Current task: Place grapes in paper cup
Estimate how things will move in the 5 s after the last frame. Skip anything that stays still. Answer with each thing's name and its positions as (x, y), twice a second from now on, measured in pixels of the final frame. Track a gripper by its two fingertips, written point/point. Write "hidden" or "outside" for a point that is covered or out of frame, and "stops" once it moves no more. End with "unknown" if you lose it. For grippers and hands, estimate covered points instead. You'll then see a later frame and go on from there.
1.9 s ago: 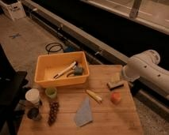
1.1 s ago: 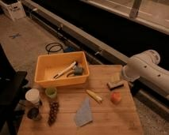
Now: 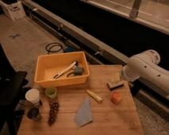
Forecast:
robot's right gripper: (112, 81)/(131, 79) (110, 82)/(129, 78) (94, 86)/(111, 78) (80, 93)/(94, 81) (79, 93)/(93, 81) (62, 98)/(75, 84) (49, 105)/(61, 90) (47, 106)/(60, 91) (48, 108)/(60, 93) (45, 112)/(57, 98) (45, 116)/(56, 103)

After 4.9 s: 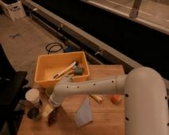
bunch of dark red grapes: (53, 114) (54, 112) (56, 110) (58, 106) (60, 94) (51, 80) (43, 76) (40, 78) (34, 82) (30, 85) (28, 88)
robot's right gripper: (44, 115)/(56, 102) (49, 113)/(54, 106) (53, 108)/(53, 107) (58, 102)/(59, 101) (61, 90)/(62, 90) (52, 74)/(53, 73) (39, 71)/(40, 70) (40, 72)/(40, 71) (34, 76)/(35, 75) (30, 79)/(30, 78) (25, 86)/(31, 80)

